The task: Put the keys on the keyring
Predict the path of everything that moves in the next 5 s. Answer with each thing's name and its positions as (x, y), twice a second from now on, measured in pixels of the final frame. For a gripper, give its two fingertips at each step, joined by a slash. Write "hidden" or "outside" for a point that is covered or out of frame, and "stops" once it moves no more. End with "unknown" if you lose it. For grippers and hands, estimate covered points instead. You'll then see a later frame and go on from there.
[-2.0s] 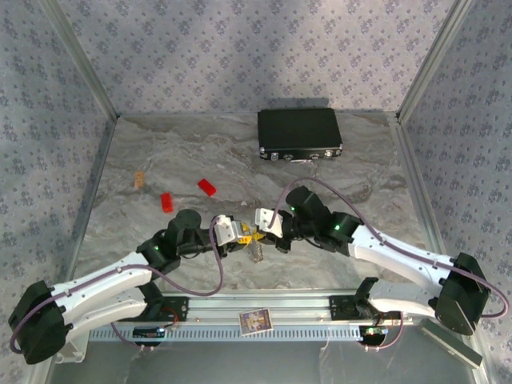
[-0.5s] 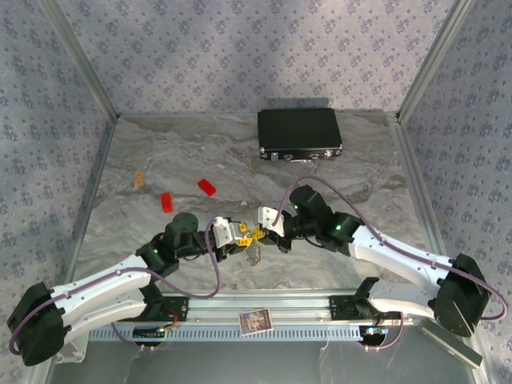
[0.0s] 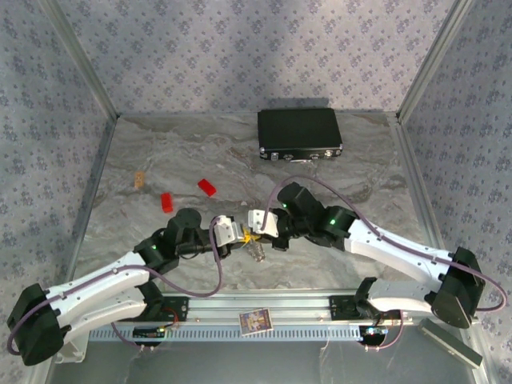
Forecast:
metal keyring plate with small rings: (255, 249) (256, 249) (253, 249) (250, 251) (258, 247) (258, 248) (252, 247) (253, 247) (252, 246) (255, 247) (264, 241)
robot's left gripper: (250, 235)/(250, 235) (251, 235)/(251, 235) (252, 235)/(252, 235) (251, 236)/(251, 236) (252, 236)/(252, 236) (252, 236)/(252, 236) (252, 236)/(252, 236) (252, 237)/(252, 237) (252, 236)/(252, 236) (252, 233)/(252, 234) (243, 215)/(249, 231)
robot's right gripper: (252, 235)/(252, 235) (257, 238)/(258, 229) (258, 236)/(258, 232) (256, 238)/(256, 235) (256, 238)/(257, 231) (255, 238)/(255, 230) (261, 242)/(262, 232) (253, 244)/(255, 233) (257, 234)/(257, 233) (261, 231)/(261, 231) (265, 228)/(265, 227)

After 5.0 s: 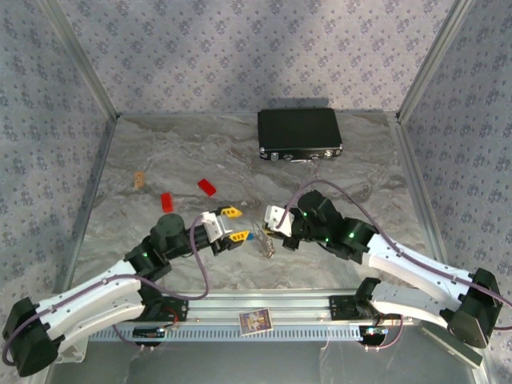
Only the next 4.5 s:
metal keyring plate with small rings: (264, 241) (232, 241) (211, 245) (236, 245) (247, 244) stops
key with blue tag: (251, 237) (225, 236) (192, 248) (204, 247) (221, 227) stops
robot's left gripper: (242, 215)/(249, 230) (172, 180)/(194, 188) (146, 183)/(169, 184) (154, 186)/(177, 186) (154, 191)/(177, 190) (150, 188)/(173, 187) (150, 189)/(171, 189) (147, 189)/(174, 187) (146, 184)/(173, 182) (146, 184)/(173, 182)
robot's right gripper: (265, 227)/(265, 227) (226, 225)/(226, 225) (223, 226)/(223, 226) (265, 230)/(265, 230) (290, 234)/(290, 227) (308, 204)/(315, 197) (342, 193)/(352, 191) (340, 186)/(354, 185) (338, 183)/(365, 183) (340, 183)/(367, 183)

